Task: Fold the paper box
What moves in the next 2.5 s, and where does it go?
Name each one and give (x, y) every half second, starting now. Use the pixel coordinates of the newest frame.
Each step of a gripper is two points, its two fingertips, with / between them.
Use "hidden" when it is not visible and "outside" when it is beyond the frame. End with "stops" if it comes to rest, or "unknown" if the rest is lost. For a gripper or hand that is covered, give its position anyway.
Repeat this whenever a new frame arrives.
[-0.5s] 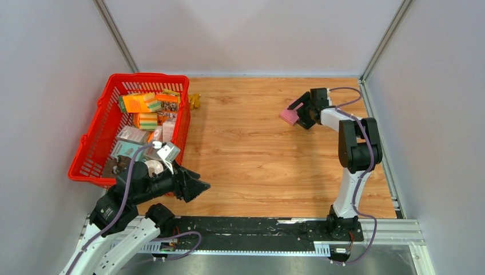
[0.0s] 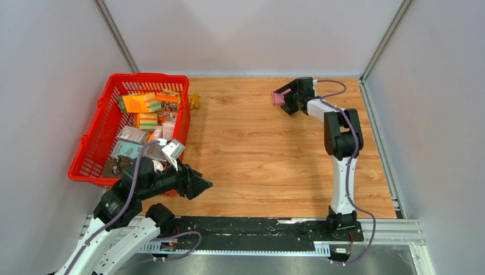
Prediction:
robot's left gripper: (203, 175)/(213, 182) (205, 173)/(214, 181) (206, 174)/(215, 181) (206, 174)/(215, 180) (183, 160)/(194, 167) (138, 133)/(151, 144)
robot's right gripper: (276, 92)/(283, 106) (277, 92)/(285, 106) (286, 89)/(295, 102) (286, 91)/(296, 103) (288, 114)/(310, 119) (388, 119)/(413, 119)

